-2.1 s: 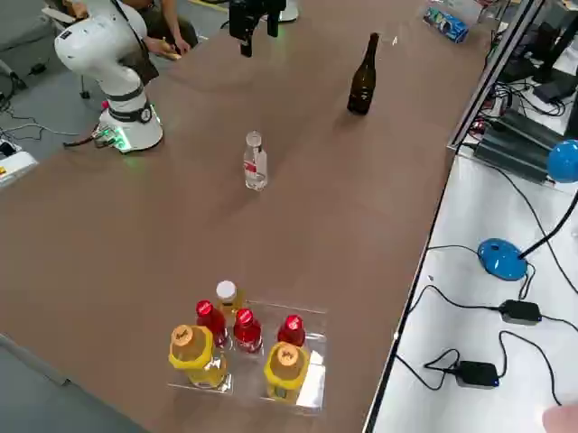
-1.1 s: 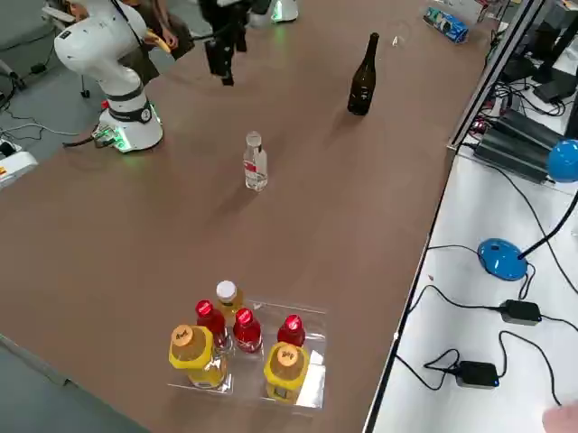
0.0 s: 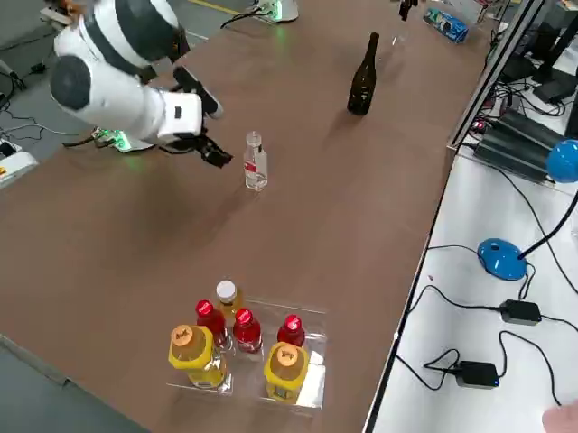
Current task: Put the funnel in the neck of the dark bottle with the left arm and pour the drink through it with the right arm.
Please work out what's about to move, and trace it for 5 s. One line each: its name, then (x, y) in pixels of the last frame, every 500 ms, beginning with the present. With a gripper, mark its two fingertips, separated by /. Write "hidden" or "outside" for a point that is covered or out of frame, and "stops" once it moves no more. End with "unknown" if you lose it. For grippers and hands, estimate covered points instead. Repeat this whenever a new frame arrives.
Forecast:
clear plastic bottle with red label: (256, 163) (256, 163) (256, 163) (256, 163) (256, 163) (256, 163) (256, 163) (256, 163) (257, 163) (259, 160) (265, 149)
clear funnel: (396, 37) (396, 37) (396, 37) hidden hidden hidden hidden hidden hidden (382, 7) (383, 5)
left gripper: (230, 160)/(207, 132) (245, 181)/(220, 157) (255, 189)/(228, 168) (259, 188)/(233, 168) (263, 185)/(237, 167) (266, 182)/(240, 165) (266, 178)/(240, 162) (267, 176)/(243, 162) (268, 174)/(246, 162) (270, 170)/(250, 161) (276, 161)/(256, 152)

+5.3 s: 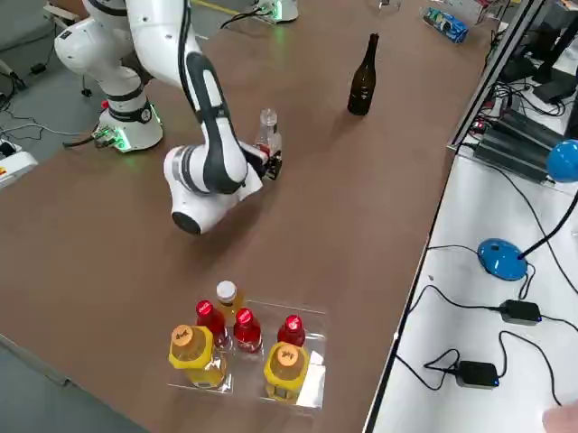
clear plastic bottle with red label: (268, 143) (272, 126) (271, 111) (269, 97) (268, 81) (267, 61) (267, 42) (270, 26) (277, 15) (284, 7) (288, 4)
clear funnel: (384, 4) (384, 7) (384, 10) (383, 12) stops
left gripper: (280, 156)/(259, 147) (282, 142)/(261, 132) (280, 126)/(260, 114) (279, 111)/(260, 96) (277, 95)/(259, 78) (276, 74)/(260, 56) (274, 53)/(261, 35) (276, 36)/(265, 18) (283, 25)/(273, 9) (290, 15)/(280, 2) (295, 11)/(285, 1)

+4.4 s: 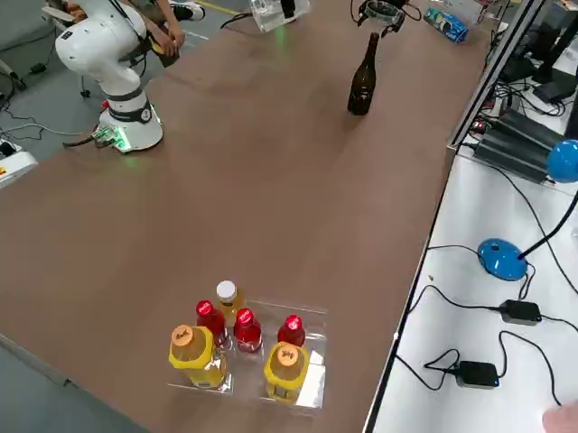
clear plastic bottle with red label: (284, 7) (288, 4) (292, 2) (297, 1) hidden hidden (312, 1) (321, 2) (330, 2) (334, 2) hidden
left gripper: (289, 16)/(279, 2) (294, 12)/(284, 1) (298, 9)/(288, 0) outside outside outside outside outside (330, 7)/(328, 0) (330, 6)/(328, 0) outside
right gripper: (359, 25)/(382, 37) (359, 25)/(381, 35) (360, 25)/(380, 34) (363, 27)/(379, 34) (366, 29)/(378, 34) stops

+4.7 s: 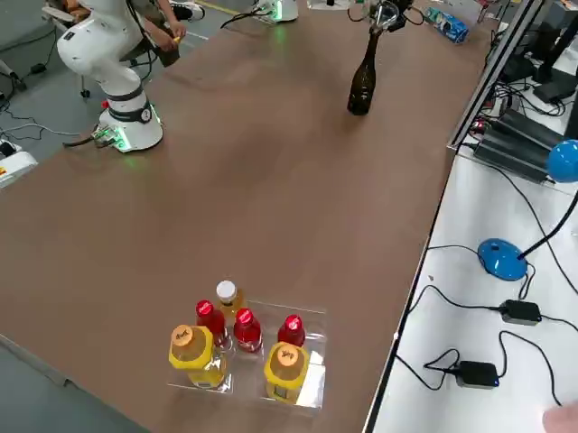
clear plastic bottle with red label: (334, 2) hidden hidden hidden (350, 1) hidden hidden hidden hidden hidden (350, 65)
left gripper: (331, 5)/(329, 0) outside outside outside outside outside outside outside outside outside (357, 77)/(345, 57)
right gripper: (369, 32)/(377, 34) (369, 32)/(377, 34) (369, 32)/(377, 34) (369, 32)/(377, 34) (369, 32)/(377, 34) (369, 32)/(377, 34) (369, 32)/(380, 35) (369, 32)/(388, 40) outside outside outside

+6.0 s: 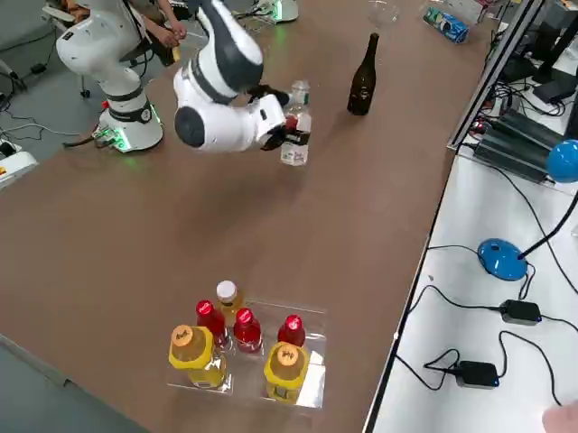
clear plastic bottle with red label: (296, 126) (274, 139) (264, 147) (261, 152) (258, 157) (256, 158) stops
left gripper: (309, 139)/(288, 123) (286, 151)/(265, 139) (274, 158)/(254, 149) (271, 162)/(251, 153) (268, 167)/(248, 157) (268, 169)/(245, 157) (270, 170)/(243, 155) (262, 175)/(235, 158) (252, 181)/(227, 162) (246, 185)/(222, 164) (246, 185)/(221, 160)

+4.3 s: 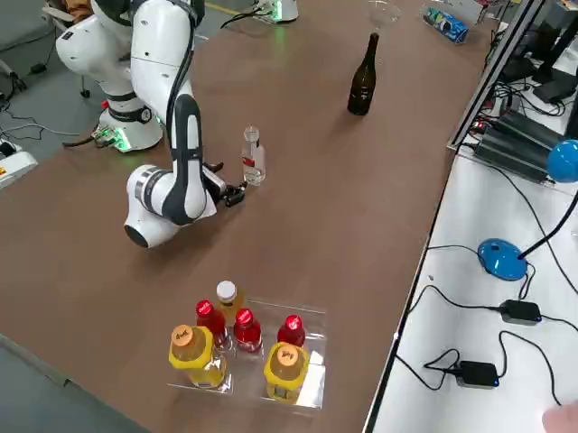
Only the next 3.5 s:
left gripper: (247, 185)/(222, 165) (246, 185)/(222, 161) (249, 162)/(235, 136) (253, 125)/(257, 95) (256, 90)/(274, 60) (250, 69)/(272, 45) (247, 51)/(272, 31) (254, 43)/(278, 23)

